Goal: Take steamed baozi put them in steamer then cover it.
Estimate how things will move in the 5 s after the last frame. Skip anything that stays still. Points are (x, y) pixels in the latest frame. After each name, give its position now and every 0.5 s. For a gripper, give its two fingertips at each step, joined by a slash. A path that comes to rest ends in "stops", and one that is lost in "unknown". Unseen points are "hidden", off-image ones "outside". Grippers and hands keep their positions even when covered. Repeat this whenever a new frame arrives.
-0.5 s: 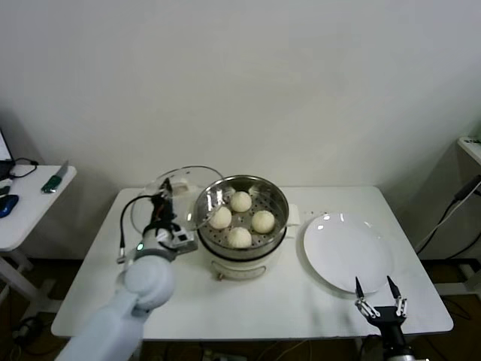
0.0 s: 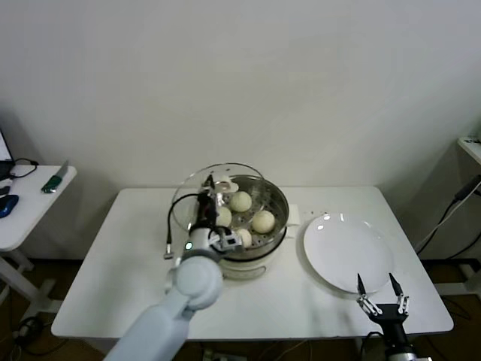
glass lid with white handle: (219, 199) (230, 204) (241, 210) stops
robot's left gripper: (207, 174)/(208, 176) (236, 180)/(236, 182) (238, 187)/(238, 189) (242, 188)/(242, 190) (239, 188)/(239, 190) (239, 190)/(239, 192) (239, 186)/(240, 199) (232, 182)/(240, 204) (187, 177)/(213, 196) (130, 211)/(164, 217) (119, 258)/(150, 257)
robot's right gripper: (390, 274)/(358, 274) (392, 274)/(360, 274) (394, 274)/(362, 273) (398, 275)/(365, 274) (396, 276)/(364, 275) (396, 274)/(364, 273) (393, 272)/(361, 272) (393, 271)/(361, 269) (392, 267)/(360, 264) (386, 269)/(355, 267) (380, 270)/(350, 269)

